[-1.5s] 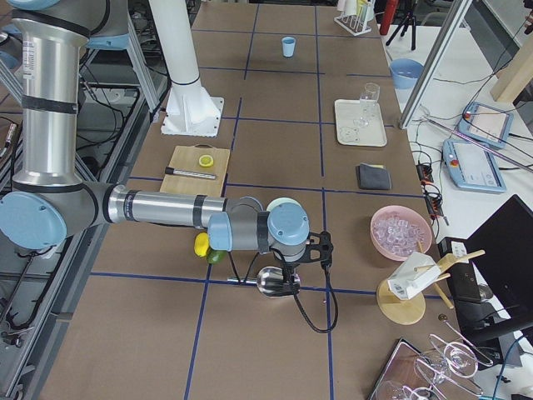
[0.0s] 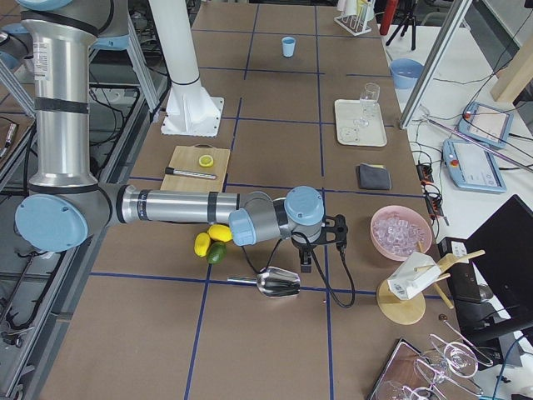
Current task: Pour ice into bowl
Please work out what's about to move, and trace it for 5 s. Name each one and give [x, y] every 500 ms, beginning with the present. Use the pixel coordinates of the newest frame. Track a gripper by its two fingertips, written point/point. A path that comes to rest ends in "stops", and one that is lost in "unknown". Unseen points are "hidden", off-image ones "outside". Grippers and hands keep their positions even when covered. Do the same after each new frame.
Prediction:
pale green bowl: [284, 215] [284, 215] [284, 215] [284, 215] [284, 215] [290, 190] [297, 162] [301, 134] [297, 106] [291, 97] [286, 88]
robot's left gripper: outside outside outside/[300, 4] [299, 2]/[296, 10] [297, 5]/[294, 13] [295, 6]/[292, 14] [290, 7]/[287, 15] [280, 28]/[279, 35] [277, 38]/[276, 45] [281, 41]/[280, 49] [283, 46]/[283, 54]
robot's right gripper: [305, 235]/[306, 264] [302, 218]/[299, 244] [291, 214]/[288, 237] [280, 220]/[277, 242] [277, 227]/[276, 238] [277, 218]/[277, 219] [293, 177]/[293, 179] [292, 143]/[292, 144] [289, 112]/[288, 113] [284, 100]/[284, 101] [282, 96]/[281, 97]

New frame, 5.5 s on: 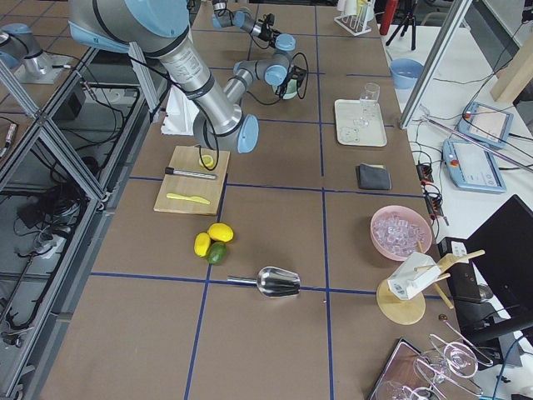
light blue cup: hidden hidden [288, 47] [290, 45] [294, 41] [298, 37] [302, 40] [298, 45] [293, 51] [288, 56] [289, 55]
robot's left gripper: [288, 41]/[287, 50] [289, 40]/[289, 49] [290, 42]/[290, 51] [292, 43]/[292, 52] [295, 44]/[295, 51] [303, 38]/[302, 45] [307, 41]/[305, 48] [307, 44]/[305, 54] [299, 51]/[296, 62] stops
robot's right gripper: [281, 96]/[281, 97] [278, 97]/[278, 97] [282, 91]/[279, 97] [286, 84]/[280, 98] [294, 83]/[287, 96] [296, 88]/[290, 102] [292, 101]/[285, 116] [289, 104]/[283, 120] [284, 107]/[279, 124] stops

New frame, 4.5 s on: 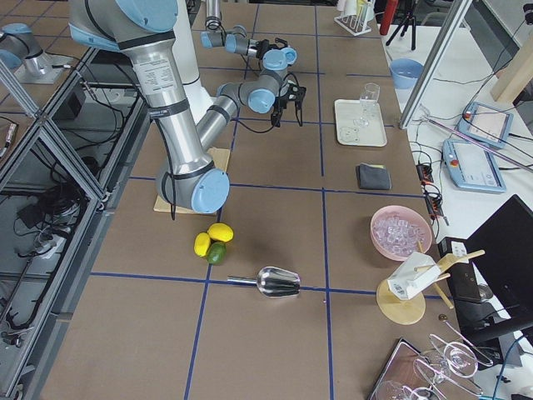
light blue cup: [288, 56] [289, 55] [290, 55] [290, 54] [290, 53] [290, 52] [290, 49] [291, 51] [293, 47] [296, 37] [298, 27]
robot's left gripper: [295, 52]/[292, 65] [296, 49]/[293, 61] [296, 48]/[294, 59] [296, 49]/[294, 57] [296, 48]/[294, 56] [296, 48]/[294, 55] [296, 44]/[294, 53] [297, 49]/[293, 58] [305, 43]/[298, 53] [307, 32]/[300, 43] [306, 24]/[299, 35]
robot's right gripper: [284, 109]/[278, 126] [284, 110]/[278, 127] [284, 110]/[278, 127] [284, 110]/[278, 126] [284, 110]/[278, 126] [284, 110]/[278, 126] [284, 110]/[278, 126] [283, 108]/[277, 125] [281, 107]/[275, 123] [278, 103]/[273, 119] [275, 102]/[270, 118]

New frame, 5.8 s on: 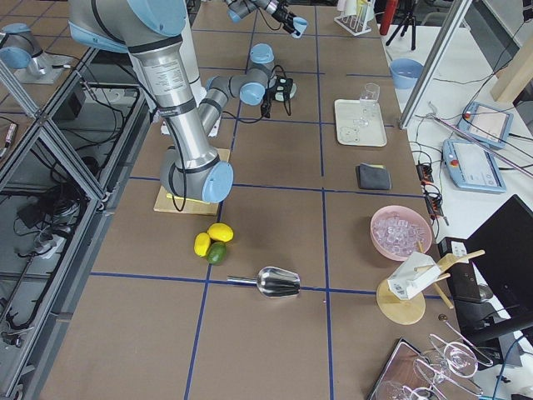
light blue cup: [299, 27] [298, 33] [296, 38] [295, 42] [294, 45] stops
robot's left gripper: [302, 29]/[300, 35] [302, 33]/[302, 39] [299, 40]/[299, 46] [297, 43]/[298, 49] [296, 42]/[296, 50] [296, 42]/[295, 51] [295, 43]/[294, 52] [291, 37]/[290, 45] [290, 35]/[288, 43] [291, 29]/[288, 38] [297, 22]/[293, 32]
robot's right gripper: [273, 100]/[268, 117] [273, 99]/[268, 116] [273, 99]/[268, 115] [273, 99]/[268, 115] [273, 99]/[268, 115] [273, 99]/[268, 115] [273, 99]/[268, 115] [273, 98]/[268, 115] [273, 99]/[268, 115] [277, 92]/[272, 108] [283, 89]/[278, 103]

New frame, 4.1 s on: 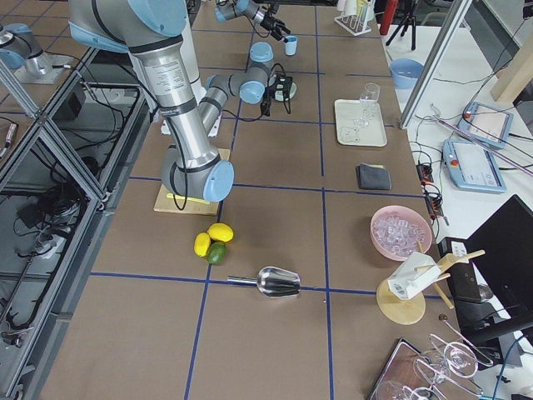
pale green bowl: [283, 90] [283, 90] [283, 90] [283, 90] [284, 90] [286, 88] [289, 86] [292, 103] [293, 138] [289, 179] [287, 218]
robot's left gripper: [290, 34]/[288, 42] [292, 28]/[289, 37] [299, 20]/[294, 31] [308, 14]/[304, 25] [315, 8]/[311, 20] [314, 8]/[310, 21] [304, 14]/[299, 25] [297, 11]/[290, 19] outside/[304, 1] outside outside
robot's right gripper: [273, 98]/[268, 115] [279, 91]/[274, 107] [284, 89]/[279, 103] [283, 91]/[278, 104] [282, 93]/[277, 104] [281, 95]/[280, 99] [285, 91]/[285, 92] [288, 109]/[288, 110] [294, 152]/[294, 153] [291, 206]/[291, 207] [288, 228]/[287, 233]

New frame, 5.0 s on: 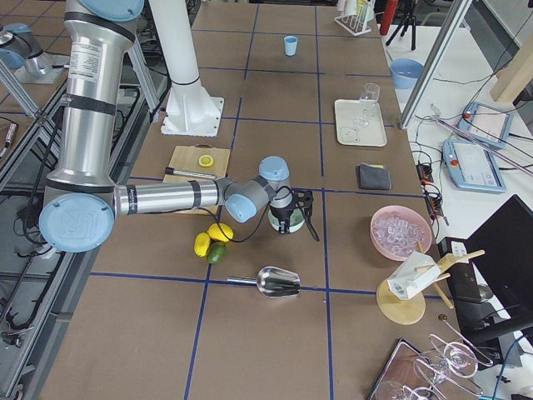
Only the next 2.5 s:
robot's right gripper: [288, 228]/[287, 231] [290, 232]/[290, 249] [284, 251]/[289, 279] [280, 255]/[283, 285] [280, 251]/[281, 281] [277, 255]/[276, 286]

